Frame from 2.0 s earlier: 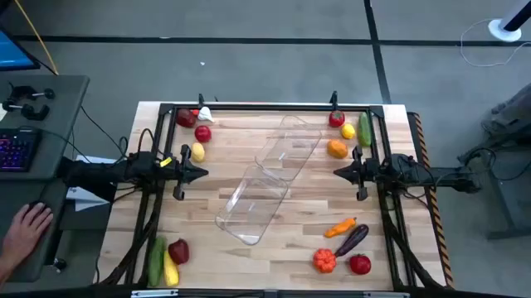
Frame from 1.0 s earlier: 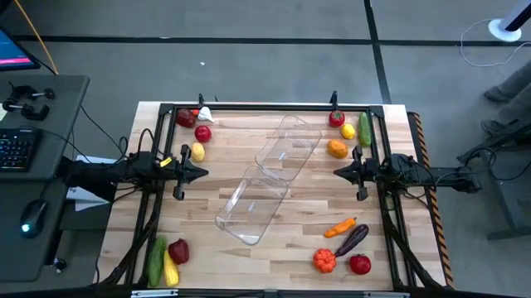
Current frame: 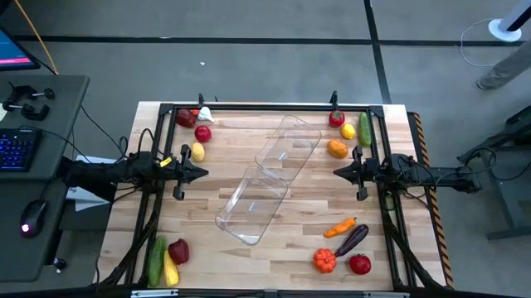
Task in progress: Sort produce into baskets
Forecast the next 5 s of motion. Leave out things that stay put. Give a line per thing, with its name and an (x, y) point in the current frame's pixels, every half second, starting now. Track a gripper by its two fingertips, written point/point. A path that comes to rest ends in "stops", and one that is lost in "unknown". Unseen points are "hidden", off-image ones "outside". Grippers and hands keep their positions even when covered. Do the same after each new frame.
robot's right gripper: (333, 172)/(333, 172) (333, 172)/(333, 172) (333, 172)/(333, 172) (362, 143)/(362, 143) (352, 121)/(352, 120) (339, 136)/(350, 130) (331, 144)/(342, 137) (338, 148)/(345, 137) (337, 148)/(343, 137) (337, 154)/(343, 143) (330, 150)/(336, 139)

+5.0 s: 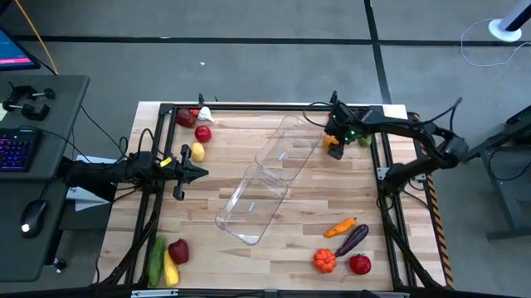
orange oval fruit: (332, 143) (334, 142) (333, 109) (315, 119) (298, 129) (283, 145) (273, 162) stops
robot's right gripper: (330, 150)/(336, 139) (333, 150)/(339, 141) (324, 117)/(332, 111) (293, 143)/(298, 135) (286, 139)/(292, 133) (284, 145)/(292, 134) (297, 151)/(302, 141) (335, 221)/(340, 206) (347, 235)/(349, 216) (343, 233)/(342, 214) (344, 225)/(343, 209)

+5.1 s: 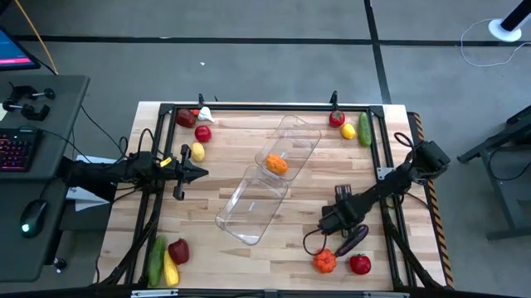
long orange pepper: hidden hidden (313, 140) (294, 141) (290, 147) stops
green cucumber: (364, 129) (364, 129) (364, 129) (364, 129) (364, 129) (364, 129) (364, 129) (360, 128) (347, 122) (335, 116) (322, 115)
robot's right gripper: (343, 215)/(342, 203) (348, 166)/(350, 162) (302, 136)/(306, 133) (293, 138)/(302, 133) (328, 124)/(342, 122) (359, 122)/(374, 122) (361, 129)/(376, 129) (355, 137)/(369, 137) (359, 139)/(367, 139) (366, 133)/(374, 132) (308, 127)/(315, 126)

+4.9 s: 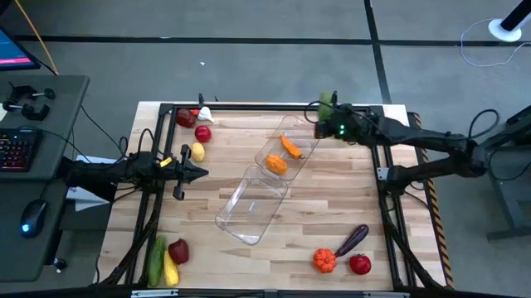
green cucumber: (324, 112) (311, 128) (298, 145) (285, 161) stops
robot's left gripper: (209, 173)/(209, 173) (209, 173)/(209, 173) (209, 173)/(209, 173) (188, 145)/(188, 145) (190, 120)/(190, 121) (207, 109)/(213, 113) (207, 110)/(214, 112) (201, 108)/(208, 111) (197, 107)/(207, 111) (197, 109)/(209, 112) (201, 115)/(212, 119)
robot's right gripper: (318, 125)/(325, 124) (292, 143)/(302, 141) (278, 135)/(284, 132) (275, 138)/(281, 135) (278, 118)/(283, 118) (280, 111)/(285, 111) (282, 126)/(288, 123) (284, 125)/(291, 122) stops

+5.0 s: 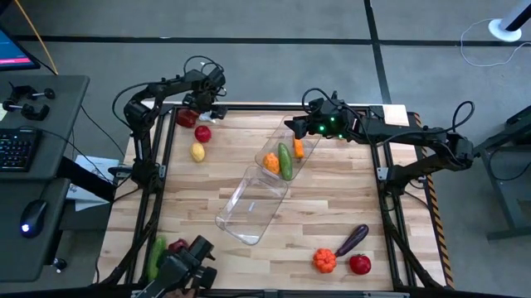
white garlic bulb: (207, 115) (223, 107) (255, 119) (283, 141) (278, 149) stops
robot's left gripper: (201, 115)/(212, 119) (208, 106)/(214, 108) (261, 119)/(265, 126) (283, 128)/(289, 141) (247, 106)/(257, 118) (204, 139)/(218, 147) (195, 138)/(210, 139) (193, 144)/(208, 146) (189, 149)/(204, 148) (187, 146)/(202, 143) (190, 150)/(205, 147)
robot's right gripper: (285, 122)/(293, 119) (285, 121)/(293, 119) (291, 110)/(299, 108) (303, 99)/(310, 98) (303, 100)/(311, 99) (303, 102)/(311, 100) (305, 100)/(314, 98) (305, 103)/(314, 101) stops

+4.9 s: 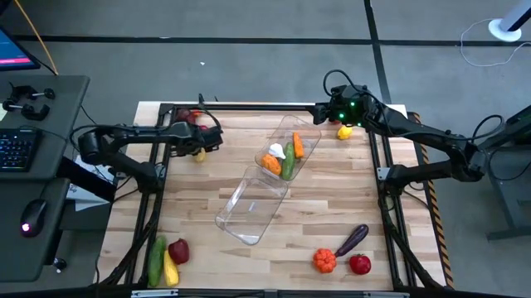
pale yellow potato: (198, 152) (200, 152) (214, 133) (241, 179) (256, 211) (255, 216) (251, 216) stops
purple eggplant: (353, 240) (353, 240) (353, 240) (353, 240) (353, 240) (353, 240) (353, 240) (353, 240) (353, 240) (351, 241) (347, 182)
robot's left gripper: (188, 149)/(203, 146) (193, 154)/(206, 152) (211, 133)/(221, 135) (243, 179)/(244, 192) (260, 195)/(259, 212) (246, 177)/(249, 195) (233, 160)/(242, 173) (234, 158)/(243, 171) stops
robot's right gripper: (306, 107)/(315, 105) (306, 108)/(315, 105) (302, 115)/(310, 113) (291, 135)/(296, 133) (289, 151)/(293, 148) (298, 182)/(302, 177) (356, 231)/(369, 226) (363, 241)/(370, 229) (366, 242)/(358, 229) (364, 239)/(358, 229) (359, 187)/(361, 179)

